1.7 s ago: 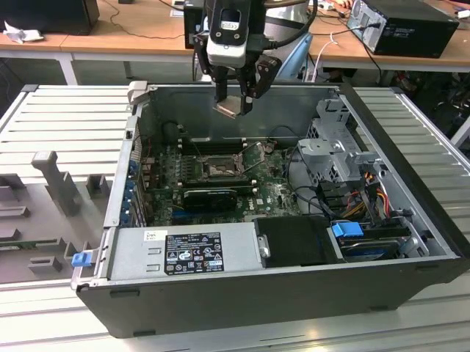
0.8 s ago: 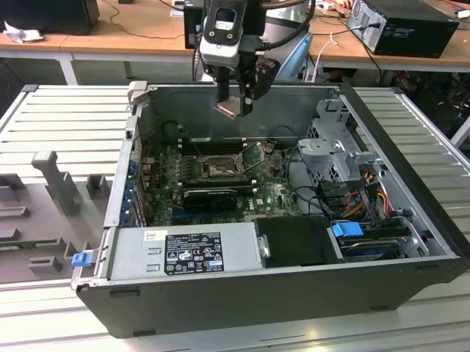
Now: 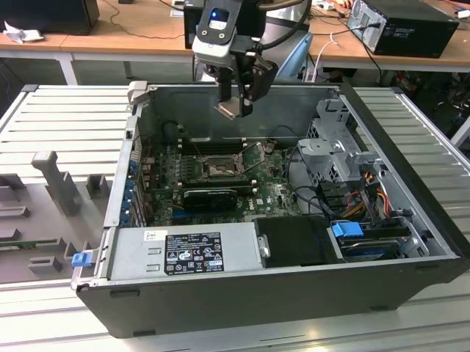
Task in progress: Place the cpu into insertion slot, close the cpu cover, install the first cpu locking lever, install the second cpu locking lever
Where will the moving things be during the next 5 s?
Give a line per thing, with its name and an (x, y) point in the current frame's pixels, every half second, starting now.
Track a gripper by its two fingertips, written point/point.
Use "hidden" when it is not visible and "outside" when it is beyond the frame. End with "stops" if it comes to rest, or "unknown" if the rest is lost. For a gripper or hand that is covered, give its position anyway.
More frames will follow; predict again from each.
square silver CPU: (233, 108) (233, 108) (234, 109) (234, 109) (235, 110) (236, 111) (237, 112) (237, 113) (237, 115) (238, 117) (237, 119)
gripper: (244, 117)/(226, 104) (244, 118)/(227, 105) (243, 119)/(228, 105) (243, 119)/(229, 105) (243, 120)/(231, 105) (242, 121)/(232, 106) (241, 122)/(234, 107) (241, 123)/(235, 107) (240, 124)/(236, 108) (239, 126)/(237, 110) (239, 130)/(236, 114)

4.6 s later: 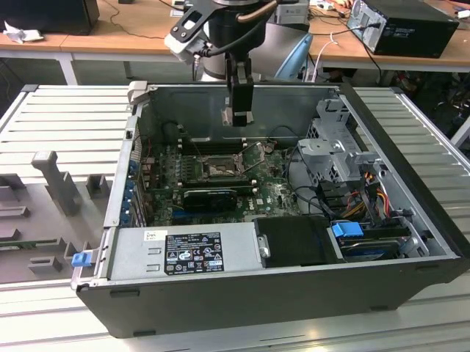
square silver CPU: (238, 117) (237, 120) (237, 122) (236, 123) (236, 124) (235, 125) (234, 126) (234, 127) (234, 128) (233, 131) (232, 133)
gripper: (239, 127)/(236, 111) (239, 130)/(236, 114) (238, 132)/(236, 116) (237, 134)/(235, 118) (237, 135)/(235, 119) (236, 136)/(234, 120) (236, 137)/(234, 121) (236, 138)/(234, 122) (235, 139)/(233, 123) (234, 140)/(233, 124) (232, 143)/(231, 128)

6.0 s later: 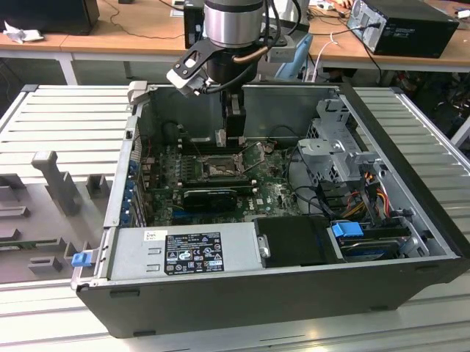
square silver CPU: (230, 137) (230, 139) (229, 141) (229, 144) (228, 147) (228, 149) (227, 152) (226, 156) (225, 159) (224, 161) (223, 163)
gripper: (232, 149)/(229, 133) (231, 150)/(229, 135) (231, 153)/(229, 137) (231, 155)/(228, 140) (230, 157)/(228, 142) (230, 159)/(227, 144) (228, 163)/(225, 147) (227, 167)/(225, 152) (225, 169)/(223, 154) (222, 173)/(221, 158) (222, 174)/(220, 159)

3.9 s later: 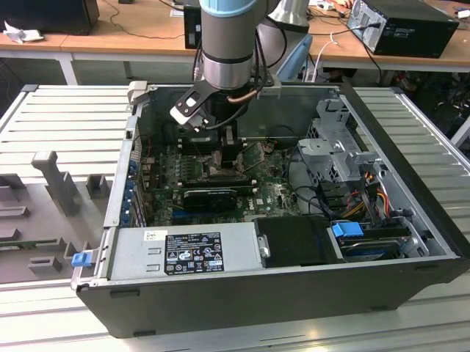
gripper: (226, 169)/(224, 154) (222, 172)/(221, 157) (222, 174)/(220, 159) (222, 174)/(220, 160) (221, 175)/(220, 160) (221, 176)/(220, 161) (221, 176)/(220, 161) (221, 177)/(220, 159) (222, 174)/(220, 157) (221, 169)/(221, 162) (221, 165)/(221, 164)

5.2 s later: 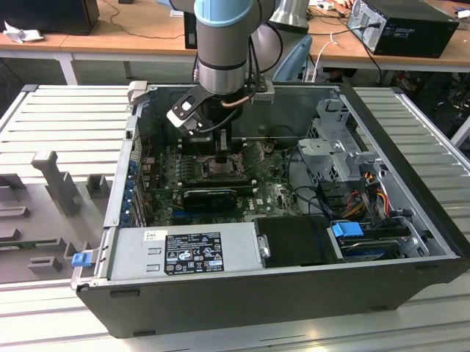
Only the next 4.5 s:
gripper: (221, 164)/(221, 164) (221, 162)/(221, 162) (222, 159)/(222, 159) (225, 160)/(225, 159) (226, 156)/(226, 155) (226, 153)/(226, 152) (226, 151)/(226, 151) (226, 150)/(226, 149) (226, 146)/(226, 146) (232, 145)/(232, 145)

